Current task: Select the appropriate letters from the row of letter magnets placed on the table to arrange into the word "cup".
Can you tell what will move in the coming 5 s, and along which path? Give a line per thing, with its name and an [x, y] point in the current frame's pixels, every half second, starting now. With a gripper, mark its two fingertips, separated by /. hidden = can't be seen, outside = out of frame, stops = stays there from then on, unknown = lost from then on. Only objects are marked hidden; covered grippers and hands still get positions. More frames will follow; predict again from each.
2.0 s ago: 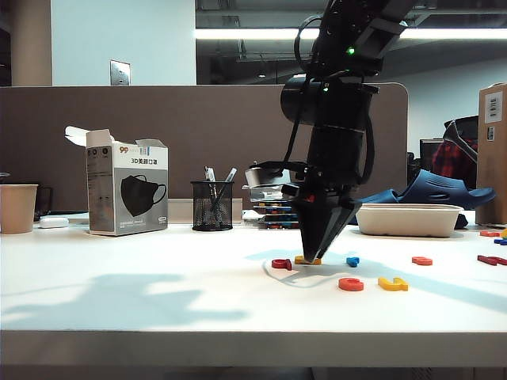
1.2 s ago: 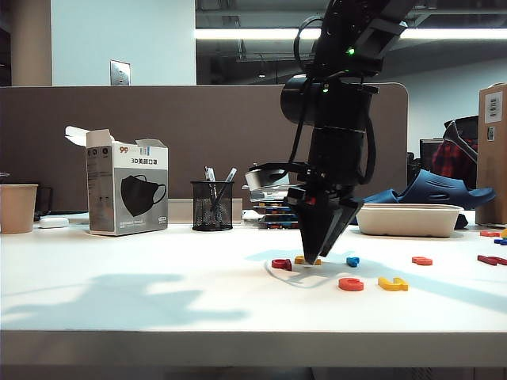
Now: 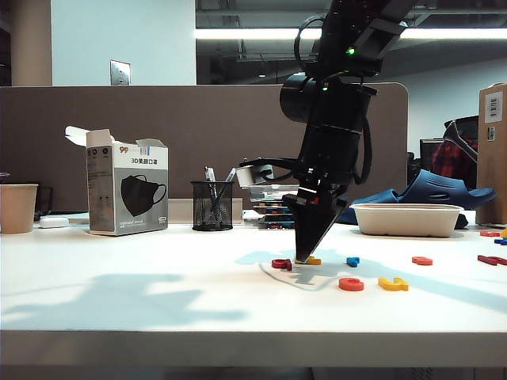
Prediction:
yellow letter p magnet: [307, 260] [307, 260] [307, 260] [307, 261] [309, 261] [310, 261] [330, 253] [347, 245] stops
robot's right gripper: [299, 260]/[306, 253] [294, 261]/[301, 254] [294, 266]/[301, 260] [299, 265]/[304, 260] [306, 263]/[307, 262] [309, 263]/[310, 263] [311, 247]/[312, 247] [296, 201]/[297, 201] [324, 186]/[327, 185] [336, 145]/[340, 144] [347, 146]/[356, 147]

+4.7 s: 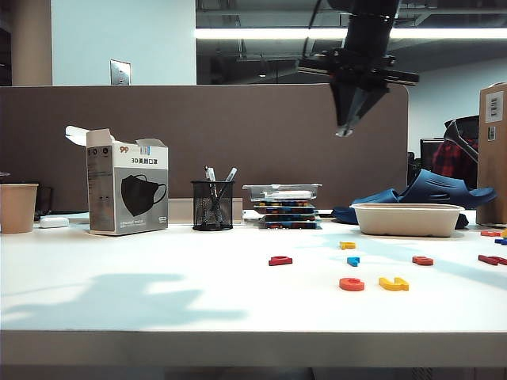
robot's right gripper: [339, 136]/[343, 136] [333, 167]/[353, 170] [334, 222]/[364, 224] [331, 236]/[364, 238] [327, 244]/[361, 247] [328, 246]/[361, 248] [329, 246]/[362, 248] [331, 247]/[361, 249] [335, 246]/[355, 248] stops

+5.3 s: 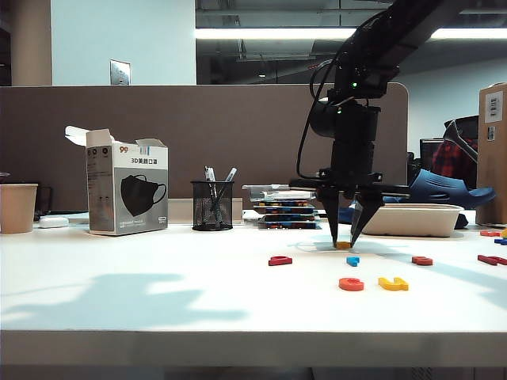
yellow letter p magnet: [343, 245] [348, 219] [370, 148] [395, 105] [454, 171] [460, 255] [447, 282] [435, 281] stops
robot's right gripper: [336, 246]/[350, 247] [341, 224]/[355, 224] [364, 148]/[379, 149] [385, 107]/[401, 108] [442, 166]/[462, 167] [447, 255]/[469, 257] [433, 278]/[454, 281] [423, 280]/[444, 284] [417, 280]/[450, 286] [419, 278]/[458, 285] [404, 245]/[442, 252]

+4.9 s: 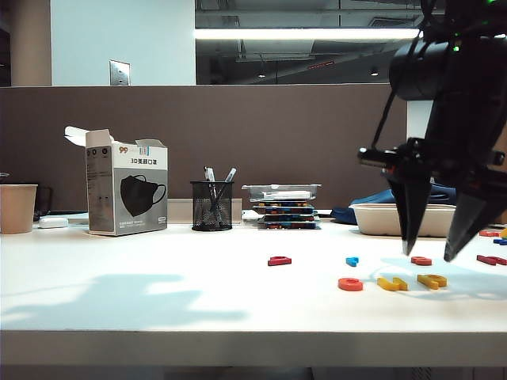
robot's right gripper: [408, 255]/[446, 262] [389, 204]/[424, 210] [399, 125]/[400, 125] [481, 65]/[482, 65] outside outside outside outside outside outside outside

